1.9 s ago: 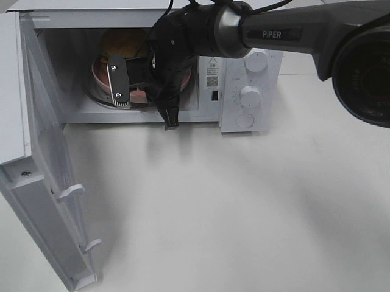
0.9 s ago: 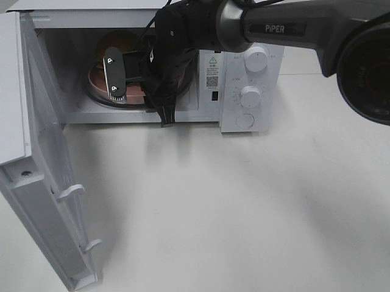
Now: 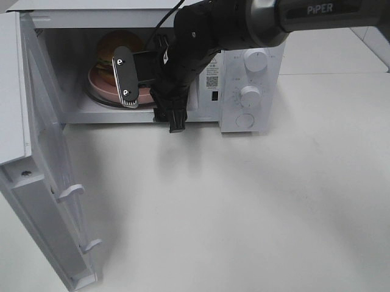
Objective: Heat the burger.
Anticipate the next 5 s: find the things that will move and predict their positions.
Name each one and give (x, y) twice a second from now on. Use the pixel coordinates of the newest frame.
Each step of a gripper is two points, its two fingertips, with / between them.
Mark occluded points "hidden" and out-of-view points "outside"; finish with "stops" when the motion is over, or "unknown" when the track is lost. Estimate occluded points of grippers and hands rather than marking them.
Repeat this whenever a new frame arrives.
right gripper: (154, 114)/(154, 75) (171, 130)/(172, 87) (188, 146)/(190, 98) (203, 156)/(210, 106) (214, 156)/(241, 112) (236, 172)/(285, 139) (264, 192)/(318, 155) (289, 210)/(341, 169) (347, 197)/(371, 162) outside outside

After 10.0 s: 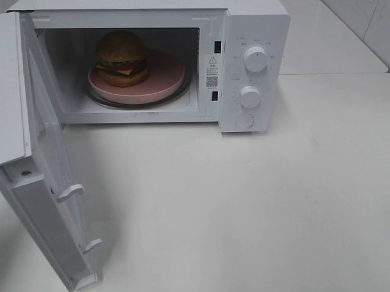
white microwave door: (40, 152) (40, 152) (40, 152) (70, 132) (100, 111) (119, 94) (121, 81) (122, 76) stops
left gripper: outside outside outside outside outside (86, 81)/(138, 86) (116, 62)/(162, 64) (136, 60)/(180, 61) (140, 62)/(184, 63) (149, 70)/(193, 72) (169, 109)/(221, 117)

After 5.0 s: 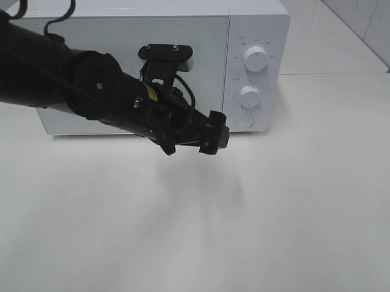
left gripper: (169, 109)/(221, 117) (134, 119)/(191, 127) (30, 92)/(95, 94) outside outside outside outside outside outside outside outside

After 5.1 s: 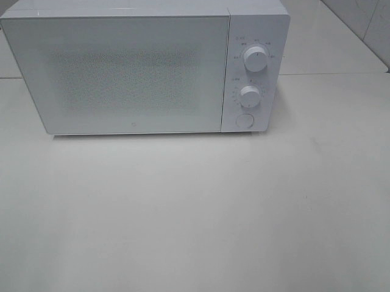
right gripper: outside outside outside outside (352, 64)/(389, 66) (317, 84)/(370, 85) (274, 98)/(327, 98) (246, 95)/(295, 95) (231, 88)/(277, 87) (225, 91)/(270, 91) (227, 96)/(268, 95)

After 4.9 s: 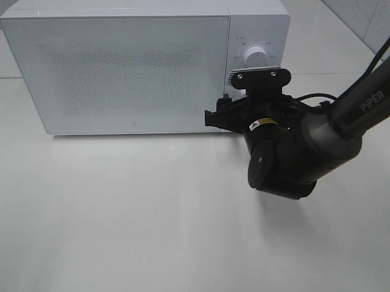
right gripper: (225, 97)/(269, 96) (235, 95)/(263, 95) (239, 95)/(260, 95) (240, 94)/(258, 96) (244, 91)/(254, 100) (247, 88)/(249, 104) (249, 86)/(247, 106) (247, 85)/(246, 108) (247, 80)/(245, 114) (247, 77)/(250, 120) (232, 99)/(268, 129)

